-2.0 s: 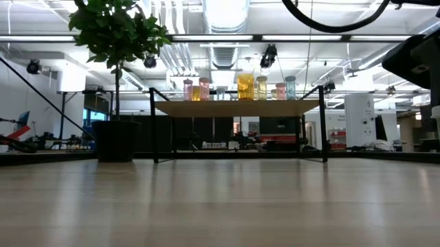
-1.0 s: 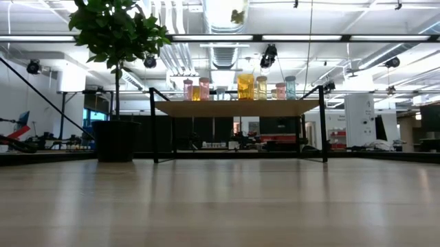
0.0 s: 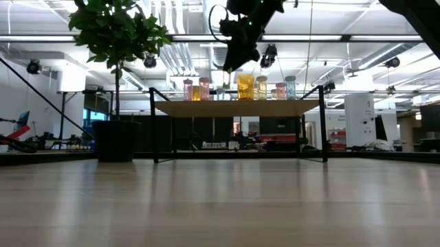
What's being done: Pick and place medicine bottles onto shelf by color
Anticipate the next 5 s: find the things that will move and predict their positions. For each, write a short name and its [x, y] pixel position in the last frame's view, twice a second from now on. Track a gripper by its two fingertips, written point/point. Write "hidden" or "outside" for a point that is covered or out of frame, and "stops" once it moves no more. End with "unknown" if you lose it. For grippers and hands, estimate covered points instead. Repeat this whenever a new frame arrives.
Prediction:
pale yellow bottle: [227, 80] [232, 90] [230, 93] stops
robot's right gripper: [226, 75]/[228, 76] [231, 86]/[234, 87] [228, 89]/[232, 90] [228, 91]/[233, 92] [234, 48]/[239, 53] outside outside outside outside outside [355, 16]/[354, 33]

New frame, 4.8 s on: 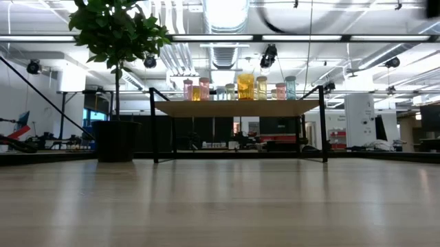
white translucent bottle: hidden [256, 20] [246, 24] [267, 48] [281, 121] [273, 137] [267, 150] stops
robot's left gripper: outside outside outside outside outside outside outside outside outside [239, 50]/[255, 29] [276, 87]/[300, 76]
robot's right gripper: outside [266, 17]/[262, 24] [249, 29]/[239, 25] [290, 49]/[283, 57] [281, 117]/[276, 120] [282, 145]/[276, 145] [275, 136]/[268, 137] [270, 59]/[262, 71] [314, 43]/[296, 56] [297, 4]/[281, 14] outside

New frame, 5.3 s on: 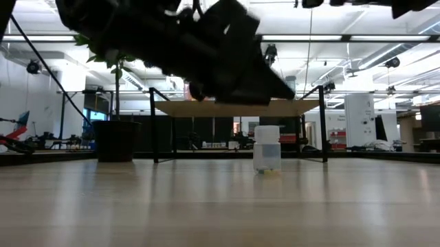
white translucent bottle: [267, 150] [267, 150] [267, 150] [269, 136] [271, 123] [273, 115] [261, 99] [225, 53] [221, 62] [217, 72] [215, 75]
robot's left gripper: [269, 100]/[291, 94] [261, 121]/[281, 119] [267, 143]/[289, 145] [272, 139]/[280, 140] [275, 111]/[285, 108] [274, 105]/[285, 102] [272, 97]/[283, 92] [222, 50]/[231, 46] [220, 62]/[228, 60] [216, 67]/[225, 66] [215, 69]/[223, 67]
robot's right gripper: outside outside outside outside outside outside outside outside outside/[292, 2] stops

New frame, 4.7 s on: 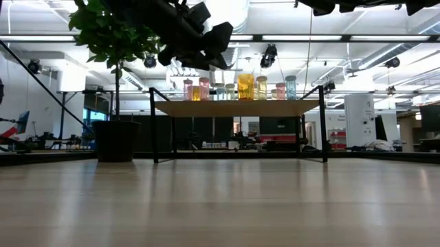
white translucent bottle: [217, 73] [214, 76] [216, 74] [222, 85] [219, 88] [221, 89] [221, 90] [220, 92] stops
pale pink bottle: [188, 91] [188, 91] [188, 91] [188, 91] [188, 91] [188, 91] [183, 92] [177, 93] [169, 96] [166, 98] [166, 98]
pink bottle: [204, 89] [204, 89] [203, 89] [203, 89] [203, 89] [203, 89] [200, 93] [196, 96] [192, 99] stops
robot's left gripper: [216, 68]/[224, 67] [213, 71]/[221, 70] [214, 70]/[223, 68] [220, 78]/[228, 76] [218, 81]/[226, 80] [219, 81]/[228, 80] [216, 82]/[228, 80] [214, 78]/[226, 77] [210, 61]/[223, 59] [227, 31]/[239, 25] outside
robot's right gripper: outside/[292, 2] outside/[292, 2] outside/[292, 2] outside/[292, 2] outside/[292, 2] outside/[292, 2] outside/[292, 3] [299, 4]/[291, 8] [299, 4]/[291, 8] [300, 5]/[291, 9] [279, 4]/[275, 14]

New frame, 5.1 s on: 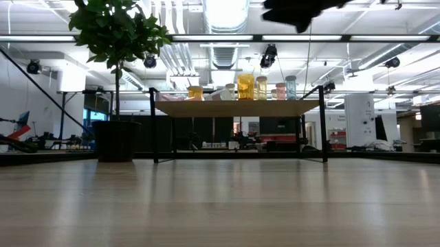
robot's left gripper: outside outside [138, 12]/[136, 8] [134, 17]/[132, 15] [134, 19]/[132, 17] [134, 19]/[132, 17] [134, 19]/[132, 17] [160, 11]/[160, 8] [196, 32]/[194, 36] [211, 70]/[209, 78] [220, 90]/[215, 101]
robot's right gripper: [264, 13]/[263, 23] [211, 47]/[217, 52] [204, 80]/[210, 81] [212, 94]/[219, 94] [219, 93]/[226, 91] [221, 102]/[229, 100] [218, 94]/[222, 93] [225, 52]/[224, 54] [249, 21]/[245, 26] [265, 22]/[261, 26] [268, 39]/[265, 41]

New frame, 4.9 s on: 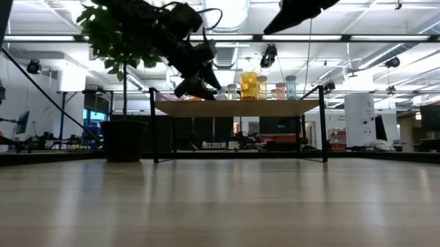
white translucent bottle: [220, 97] [220, 97] [220, 97] [219, 97] [219, 97] [219, 97] [219, 97] [218, 93] [217, 89] [223, 65] [238, 21]
robot's left gripper: [220, 88]/[215, 99] [221, 89]/[217, 100] [222, 60]/[219, 69] [200, 17]/[198, 19] [175, 2]/[172, 3] outside outside outside outside outside outside
robot's right gripper: [268, 36]/[264, 39] [267, 39]/[264, 42] [251, 21]/[254, 25] [218, 50]/[224, 55] [211, 78]/[221, 80] [211, 86]/[221, 87] [210, 100]/[219, 100] [209, 101]/[218, 101] [210, 104]/[216, 103] [211, 67]/[217, 69] [222, 24]/[228, 34]

